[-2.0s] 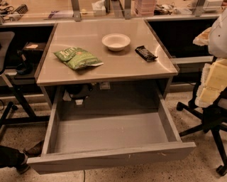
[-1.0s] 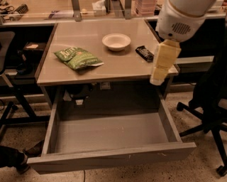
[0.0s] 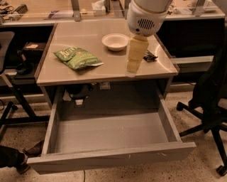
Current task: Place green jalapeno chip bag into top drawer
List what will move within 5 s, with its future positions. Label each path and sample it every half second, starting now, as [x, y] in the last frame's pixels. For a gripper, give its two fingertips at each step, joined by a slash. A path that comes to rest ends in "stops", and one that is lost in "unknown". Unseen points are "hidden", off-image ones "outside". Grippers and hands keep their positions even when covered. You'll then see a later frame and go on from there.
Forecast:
yellow two-finger gripper: [131, 75]/[134, 26] [112, 68]/[117, 24] [95, 59]/[100, 20] [92, 57]/[97, 20] [88, 60]/[93, 26] [82, 58]/[88, 27] [78, 56]/[84, 27] [73, 59]/[79, 31] [70, 60]/[77, 33] [71, 62]/[78, 37] [72, 66]/[79, 41]

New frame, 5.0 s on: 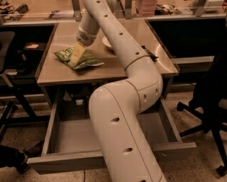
green jalapeno chip bag: [78, 58] [78, 58] [77, 57] [77, 55] [77, 52] [79, 42] [86, 21] [84, 16] [86, 19] [90, 31] [89, 45]
yellow two-finger gripper: [72, 66]/[79, 41] [73, 66]/[78, 45] [74, 64]/[77, 50] [74, 61]/[76, 52] [75, 57]/[76, 50] [77, 48]/[79, 41] [84, 28]/[85, 22] [82, 24]/[83, 17] [84, 26]/[85, 20] [87, 38]/[88, 31] [86, 52]/[87, 45]

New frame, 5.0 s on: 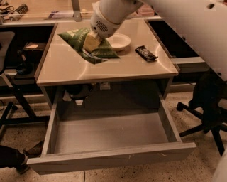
green jalapeno chip bag: [89, 45] [88, 38] [89, 52] [90, 66] [88, 79] [88, 97] [89, 113] [89, 121] [89, 124] stops
yellow two-finger gripper: [86, 52]/[87, 45] [84, 45]/[85, 38] [84, 59]/[85, 52] [85, 73]/[85, 66] [84, 85]/[84, 78] [83, 102]/[84, 96] [85, 118]/[86, 112] [85, 125]/[86, 120] [85, 128]/[86, 123] [85, 130]/[85, 124] [85, 130]/[85, 124]

